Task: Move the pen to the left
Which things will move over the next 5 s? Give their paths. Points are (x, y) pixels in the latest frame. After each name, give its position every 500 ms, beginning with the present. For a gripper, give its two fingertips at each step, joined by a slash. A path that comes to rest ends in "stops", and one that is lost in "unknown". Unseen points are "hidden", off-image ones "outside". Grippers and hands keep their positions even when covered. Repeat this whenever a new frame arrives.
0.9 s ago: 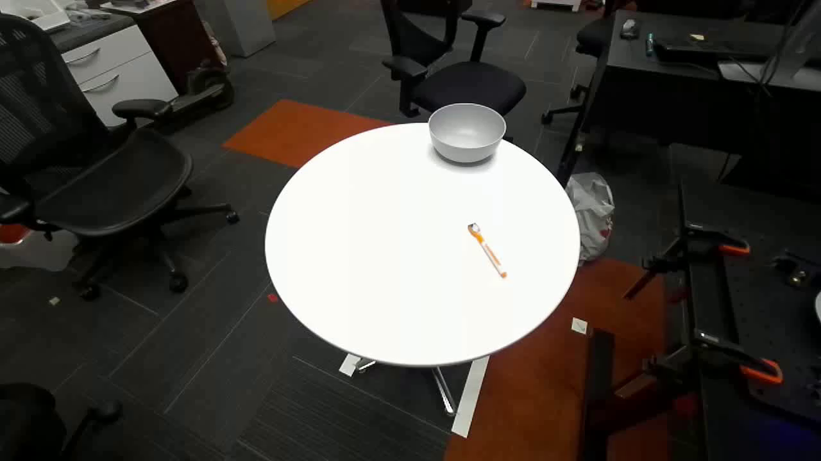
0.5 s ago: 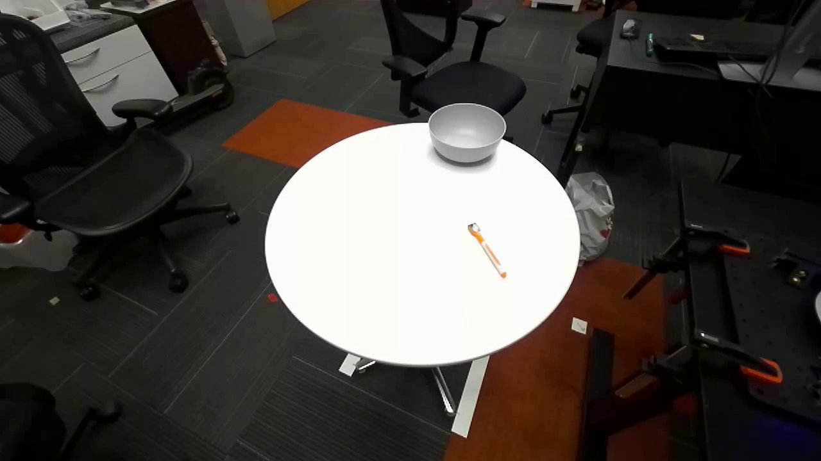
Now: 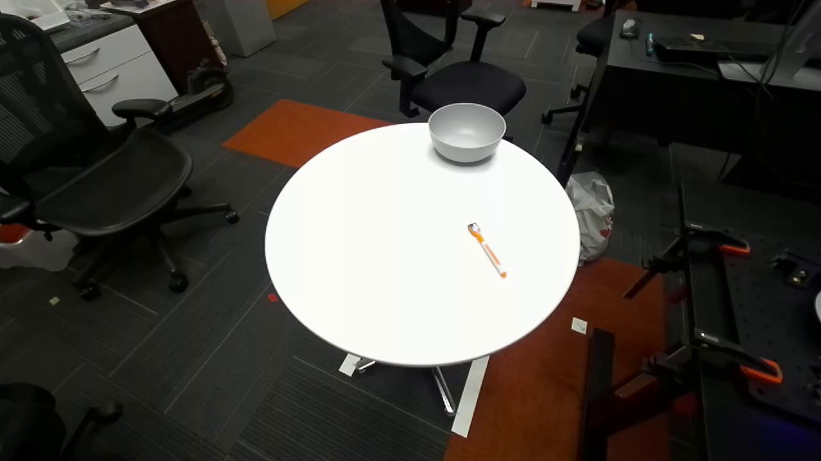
orange and white pen: (488, 251) (488, 251) (488, 251) (488, 251) (488, 251) (488, 251) (488, 251) (486, 252) (477, 245) (454, 234) (426, 235)
gripper: outside (561, 48)/(548, 84) (539, 147)/(517, 179) (528, 194)/(494, 221) (512, 211)/(472, 231) (499, 214)/(460, 232) (494, 223)/(456, 241) (486, 234)/(462, 245) (473, 233)/(465, 237) (447, 215)/(439, 220) (410, 220)/(403, 227)

